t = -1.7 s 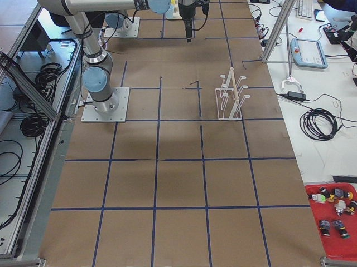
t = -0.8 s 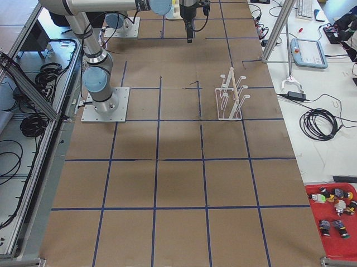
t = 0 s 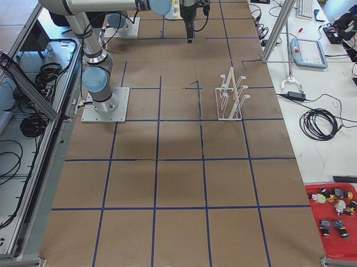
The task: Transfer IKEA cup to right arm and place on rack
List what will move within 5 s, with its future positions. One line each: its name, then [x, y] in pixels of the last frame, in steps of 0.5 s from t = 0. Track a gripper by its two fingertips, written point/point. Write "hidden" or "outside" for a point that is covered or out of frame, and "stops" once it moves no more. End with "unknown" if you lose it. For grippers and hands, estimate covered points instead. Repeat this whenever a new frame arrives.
robot's left gripper: outside outside outside outside/[190, 2] [189, 5]/[190, 10] [187, 8]/[188, 14] [187, 9]/[188, 14] [189, 9]/[189, 9] outside outside outside
robot's right gripper: [188, 31]/[190, 43] [189, 31]/[190, 43] [189, 35]/[190, 46] [190, 35]/[191, 46] [195, 34]/[196, 46] [202, 27]/[202, 39] [208, 18]/[206, 33] [211, 10]/[209, 26] [214, 6]/[211, 23] outside/[210, 16] outside/[206, 14]

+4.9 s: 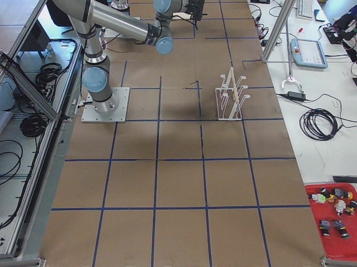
robot's left gripper: outside outside outside [209, 2]/[209, 2] [204, 9]/[203, 9] stops
robot's right gripper: outside/[207, 14] outside/[203, 15] [207, 1]/[201, 17] [209, 7]/[202, 22] [209, 13]/[201, 26] [213, 12]/[204, 24] [213, 11]/[204, 23] [214, 11]/[204, 23] [216, 9]/[207, 21] stops

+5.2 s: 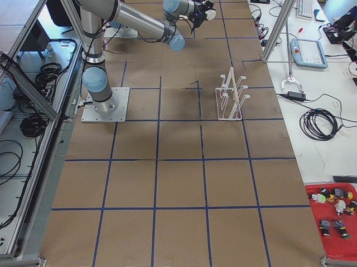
white cup: [210, 14] [214, 14] [218, 14] [224, 19] [232, 29] [242, 40] [253, 52] [256, 60] [252, 66] [249, 72] [246, 76]
robot's left gripper: [202, 11]/[202, 11] [206, 10]/[198, 10] [210, 2]/[199, 3] outside outside outside outside outside outside outside outside
robot's right gripper: [215, 11]/[208, 19] [215, 11]/[209, 20] [218, 10]/[211, 19] [230, 12]/[224, 23] [238, 22]/[236, 34] [249, 38]/[248, 49] [260, 46]/[262, 56] [258, 55]/[260, 65] [255, 63]/[256, 72] [253, 64]/[254, 74] [250, 66]/[252, 76]

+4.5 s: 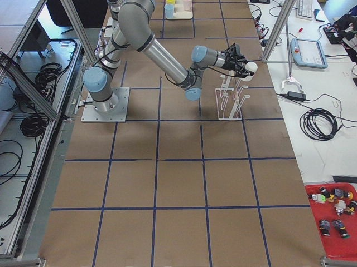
white cup: [249, 72] [246, 76] [244, 80] [242, 84] stops
robot's left gripper: outside outside [171, 1]/[170, 7] [170, 6]/[170, 12] [170, 8]/[169, 14] [169, 9]/[169, 14] [169, 13]/[169, 14] [173, 7]/[173, 7] outside outside outside
robot's right gripper: [253, 64]/[254, 74] [250, 66]/[252, 76] [249, 64]/[251, 77] [251, 58]/[253, 71] [248, 30]/[251, 43] [228, 9]/[231, 24] [222, 5]/[220, 24] [221, 4]/[217, 22] [219, 2]/[215, 20] stops

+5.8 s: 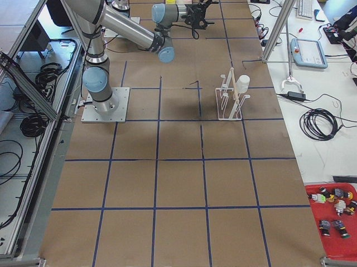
robot's left gripper: outside [227, 1]/[227, 1] [217, 9]/[216, 9] [211, 10]/[210, 10] stops
robot's right gripper: [218, 5]/[215, 22] [218, 5]/[214, 22] [218, 6]/[214, 23] [217, 9]/[213, 26] [213, 12]/[207, 28] [212, 9]/[205, 24] [214, 8]/[206, 22] [217, 8]/[209, 22] [220, 7]/[212, 21] [224, 7]/[216, 21] [224, 7]/[216, 20]

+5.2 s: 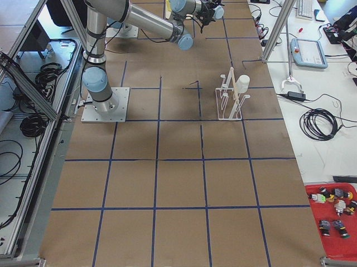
light blue cup: [218, 12] [218, 13] [218, 13] [219, 13] [219, 13] [222, 16] [235, 30] [248, 43] [256, 61] [259, 74] [259, 83]
robot's left gripper: [210, 11]/[210, 11] [210, 11]/[210, 11] [211, 10]/[210, 10] [213, 9]/[210, 10] [216, 6]/[205, 8] [217, 1]/[208, 3] outside outside outside outside outside
robot's right gripper: [223, 7]/[216, 20] [223, 7]/[216, 19] [223, 8]/[217, 18] [223, 8]/[217, 18] [223, 8]/[217, 18] [226, 9]/[221, 19] [241, 17]/[237, 30] [254, 37]/[252, 50] [259, 54]/[260, 65] [266, 70]/[268, 80] [263, 78]/[264, 88]

